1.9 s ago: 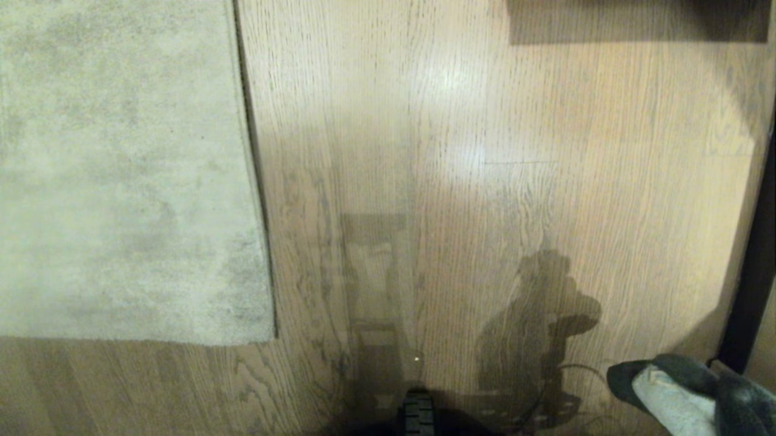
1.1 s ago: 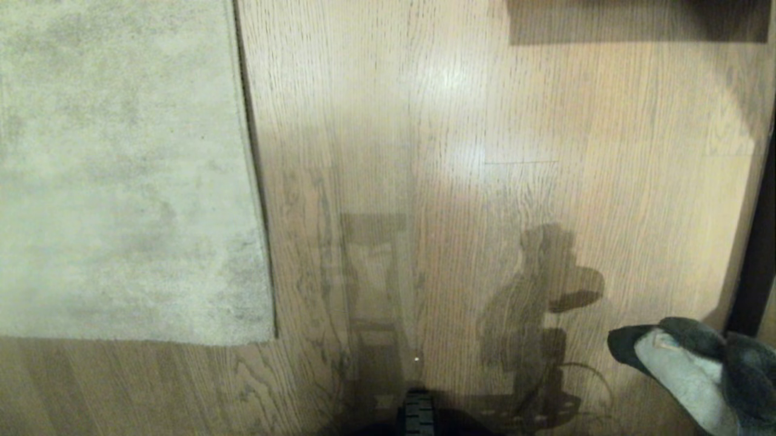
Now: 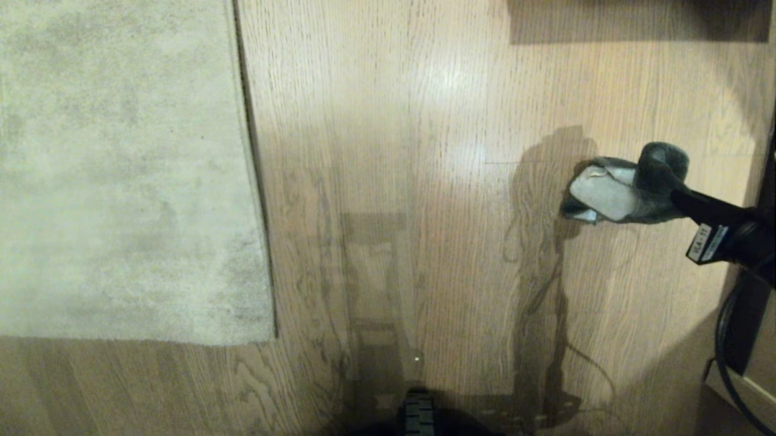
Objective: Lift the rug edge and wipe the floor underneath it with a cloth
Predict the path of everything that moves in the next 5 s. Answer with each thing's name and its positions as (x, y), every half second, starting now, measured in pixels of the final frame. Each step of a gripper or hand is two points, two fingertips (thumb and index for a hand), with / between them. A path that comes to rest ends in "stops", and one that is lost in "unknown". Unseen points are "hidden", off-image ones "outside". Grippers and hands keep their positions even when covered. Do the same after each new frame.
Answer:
gray cleaning cloth: (628, 187) (605, 175) stops
robot's right gripper: (678, 189)/(681, 189) (637, 177)/(639, 177) (639, 172)/(642, 171) (626, 173)/(659, 169) (640, 174)/(697, 166) (677, 228)/(751, 217) (752, 275)/(769, 272) outside outside outside outside

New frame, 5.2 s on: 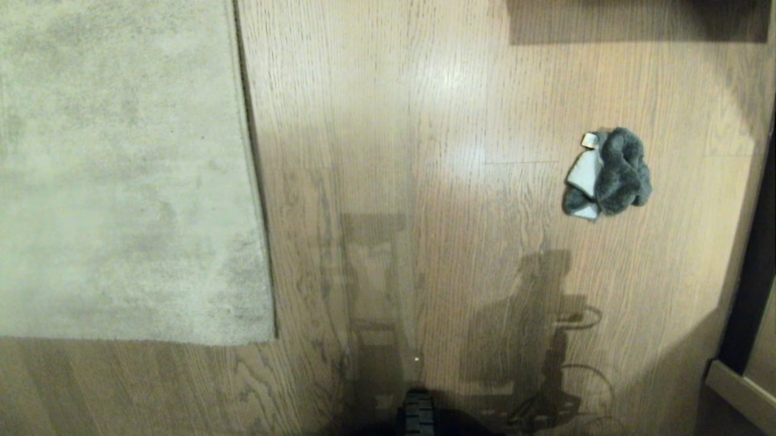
gray cleaning cloth: (607, 173) (607, 173) (607, 173) (607, 173) (607, 173) (607, 173) (595, 182) (576, 200) (560, 217) (547, 234) (537, 250)

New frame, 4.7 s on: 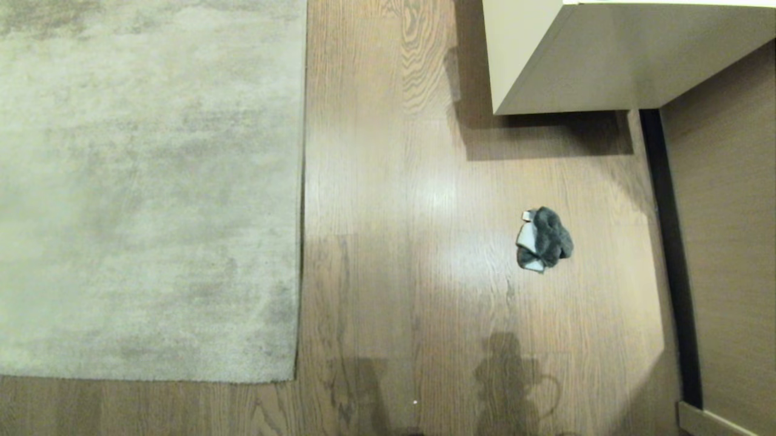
gray cleaning cloth: (543, 240) (534, 256) (528, 272) (522, 289) (518, 306) (514, 323) (512, 341) (511, 354) (510, 367) stops

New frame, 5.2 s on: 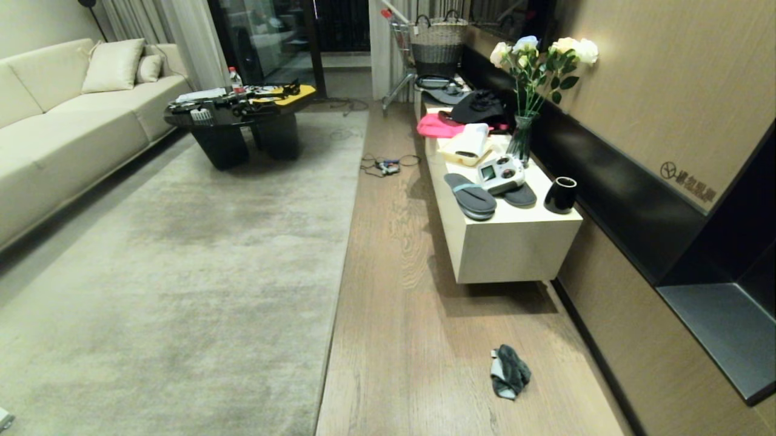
gray cleaning cloth: (509, 372) (509, 372) (509, 372) (509, 372) (509, 372) (509, 372) (509, 372) (509, 372) (504, 382) (532, 406) hidden

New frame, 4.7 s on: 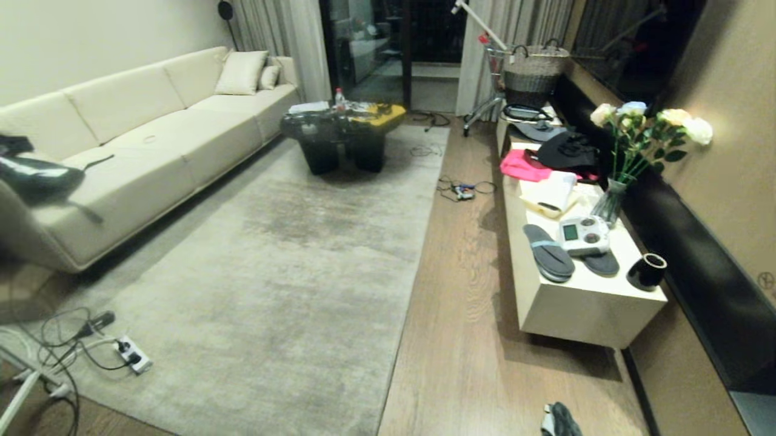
black power adapter with cable: hidden hidden hidden (259, 177) (236, 157) (208, 133) (190, 116) (188, 109) (186, 101) (174, 120) (155, 134)
human hand on the left: outside outside outside outside outside outside (168, 72)/(174, 78) (169, 68)/(174, 74) (171, 63)/(174, 70) (157, 81)/(161, 88) (135, 95)/(141, 102)
human hand on the right: outside outside (187, 430)/(179, 435) (271, 297)/(265, 313) (291, 196)/(286, 211) (290, 107)/(288, 118) (270, 47)/(270, 54) (221, 28)/(222, 31) (172, 9)/(175, 7) (133, 3)/(137, 1) outside

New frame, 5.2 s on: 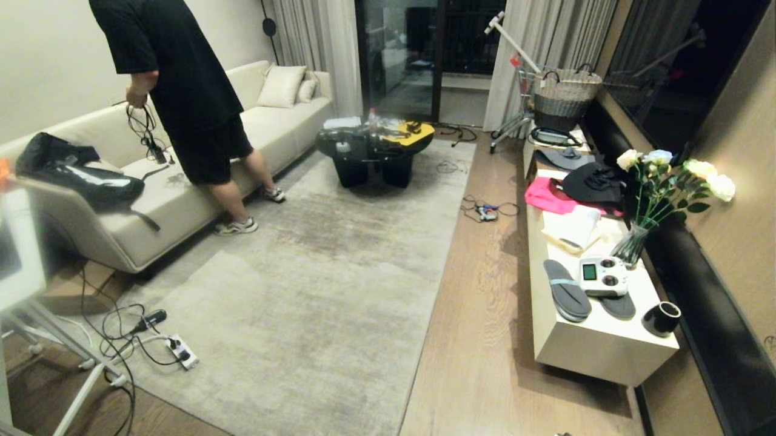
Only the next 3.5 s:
black power adapter with cable: (148, 137) (160, 131) (183, 124) hidden hidden hidden hidden hidden
human hand on the left: (127, 98)/(133, 105) (137, 89)/(143, 96) (174, 78)/(179, 85) (195, 67)/(200, 74) outside outside outside outside
human hand on the right: outside (126, 80)/(124, 84) outside (286, 59)/(284, 67) (312, 92)/(309, 103) (314, 88)/(311, 96) (300, 85)/(297, 92) (274, 87)/(269, 93)

